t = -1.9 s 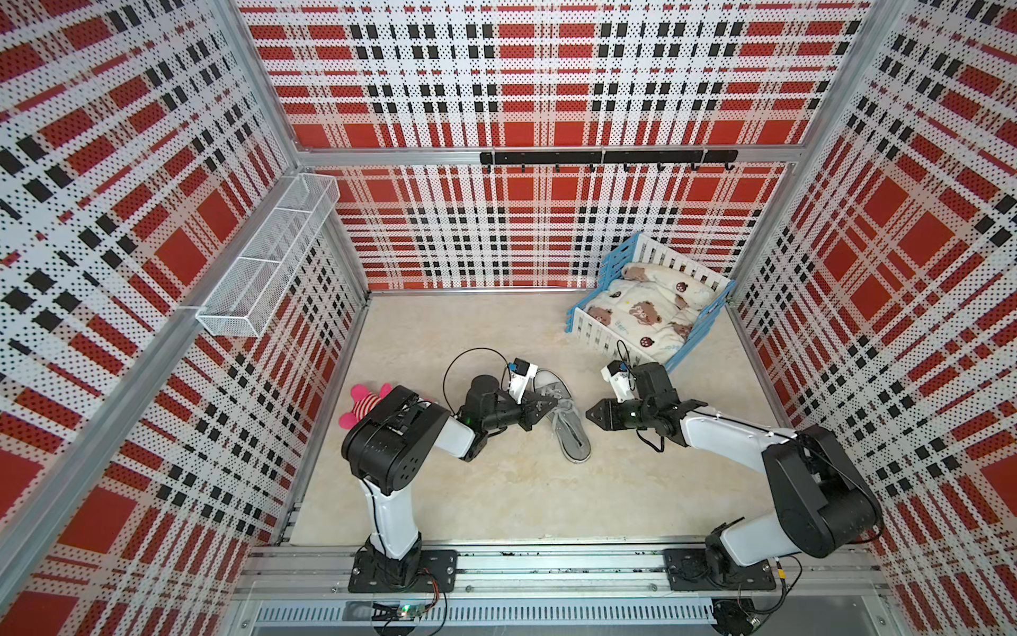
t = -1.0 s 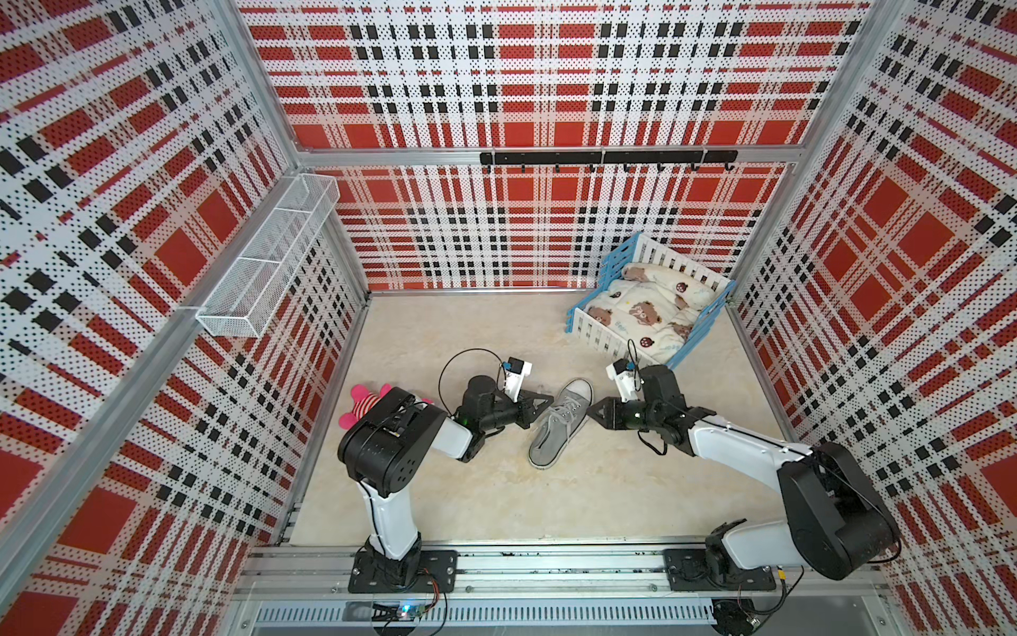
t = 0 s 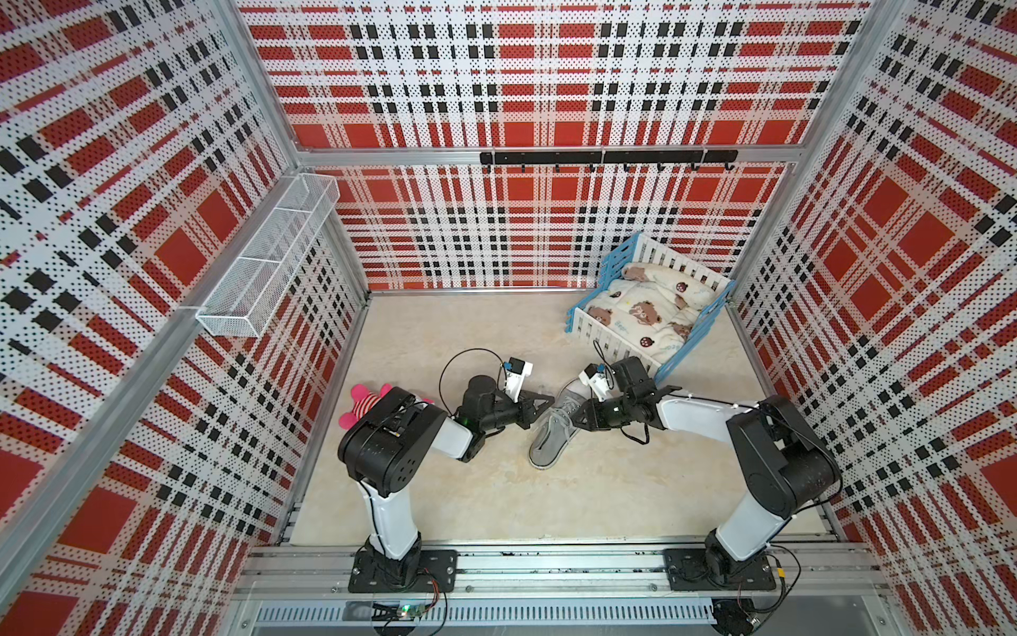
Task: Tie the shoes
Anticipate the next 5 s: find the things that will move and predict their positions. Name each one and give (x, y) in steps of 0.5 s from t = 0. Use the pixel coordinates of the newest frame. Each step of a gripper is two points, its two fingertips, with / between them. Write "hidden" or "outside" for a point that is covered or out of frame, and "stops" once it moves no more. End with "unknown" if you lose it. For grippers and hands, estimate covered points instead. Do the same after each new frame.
robot's right gripper: (570, 423)/(574, 423) (566, 428)/(571, 428) (565, 429)/(566, 429) (576, 424)/(577, 424) (582, 420)/(583, 420) (585, 420)/(587, 420) (585, 420)/(586, 420) (587, 402)/(598, 400) (573, 412)/(584, 407) (559, 432)/(569, 432) (560, 431)/(562, 431)

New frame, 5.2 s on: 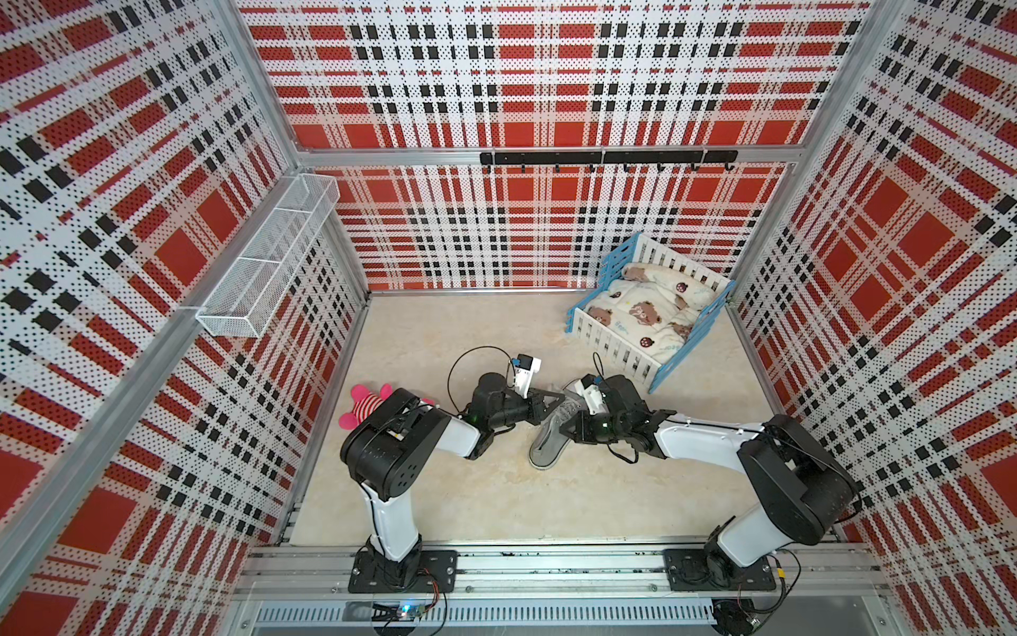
robot's left gripper: (564, 398)/(564, 398) (564, 398)/(564, 398) (563, 398)/(564, 398) (552, 395)/(559, 397) (521, 397)/(537, 398) (554, 408)/(568, 417) (564, 420)/(574, 429) (559, 425)/(564, 430) (559, 423)/(560, 425) (547, 412)/(547, 413) (536, 415)/(537, 416)
robot's right gripper: (561, 431)/(562, 431) (555, 427)/(557, 427) (564, 420)/(570, 419) (570, 412)/(579, 410) (573, 415)/(582, 412) (591, 404)/(600, 404) (595, 404)/(604, 404) (593, 406)/(601, 406) (592, 408)/(600, 407) (584, 412)/(592, 411) (570, 425)/(578, 424)

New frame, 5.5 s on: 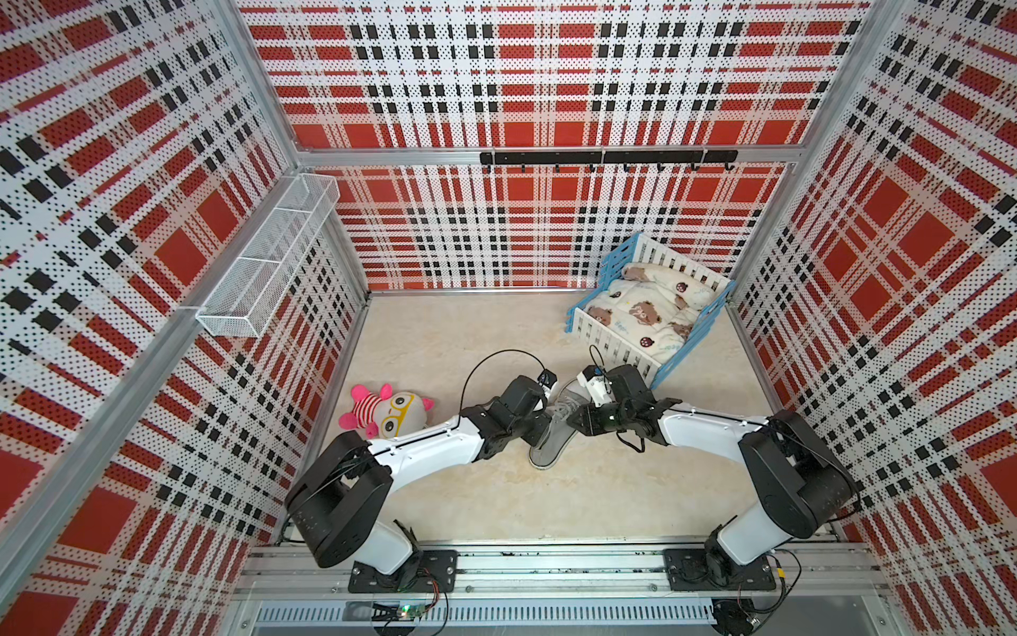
robot's left gripper: (540, 414)/(541, 414) (540, 415)/(541, 415) (540, 414)/(541, 415) (541, 416)/(541, 417) (536, 421)/(546, 428) (538, 440)/(550, 445) (562, 435)/(572, 441) (539, 436)/(549, 440) (563, 447)/(572, 451) (512, 414)/(526, 414) (515, 418)/(530, 417)

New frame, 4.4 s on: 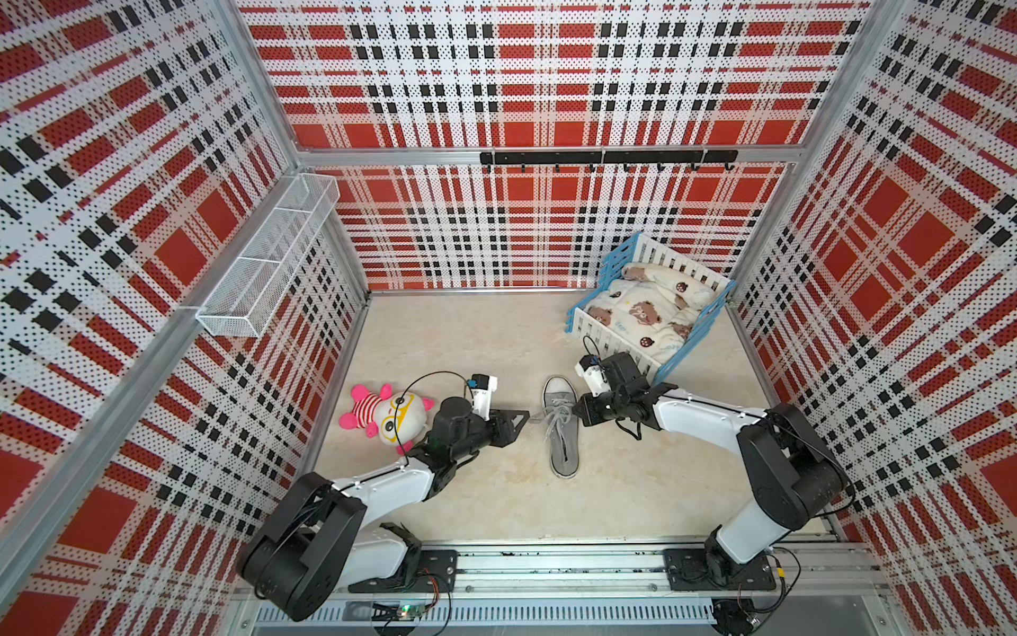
robot's left gripper: (517, 414)/(530, 416) (513, 421)/(528, 420) (528, 421)/(542, 419) (536, 422)/(546, 421) (534, 422)/(545, 423) (534, 419)/(540, 420) (533, 418)/(534, 418) (521, 408)/(522, 408) (511, 411)/(512, 411) stops

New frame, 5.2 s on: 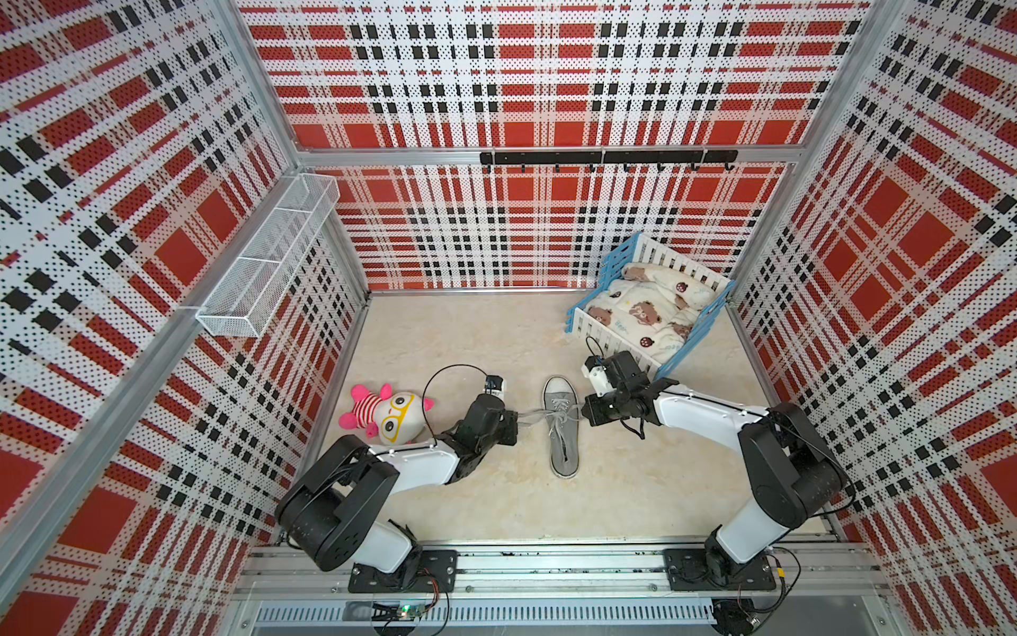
robot's left gripper: (506, 415)/(516, 416) (513, 403)/(528, 405) (543, 414)/(553, 417) (549, 412)/(555, 414) (545, 407)/(546, 408) (526, 408)/(526, 409) (518, 417)/(528, 418) (535, 436)/(545, 440) (545, 427)/(555, 432) (552, 427)/(554, 428) (543, 427)/(544, 427)
robot's right gripper: (583, 412)/(586, 411) (584, 402)/(594, 399) (563, 413)/(570, 411) stops

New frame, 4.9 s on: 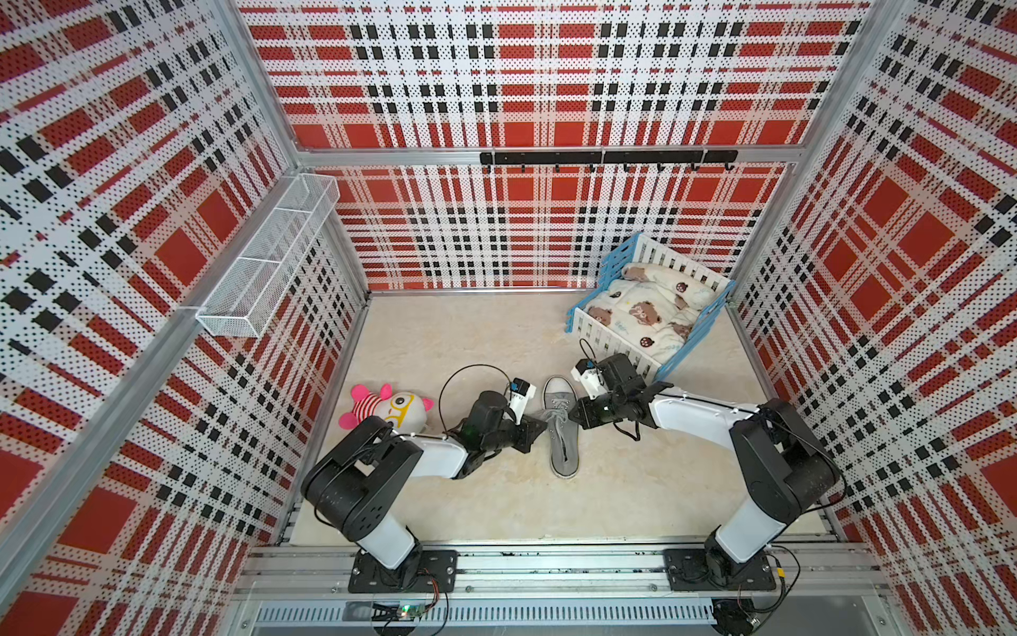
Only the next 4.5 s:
robot's left gripper: (545, 426)/(546, 426) (534, 435)/(535, 436) (525, 441)/(526, 442) (525, 453)/(526, 453) (521, 448)/(531, 451) (515, 423)/(527, 425) (516, 421)/(528, 424) (517, 416)/(529, 418) (518, 410)/(532, 411) (526, 413)/(540, 416)

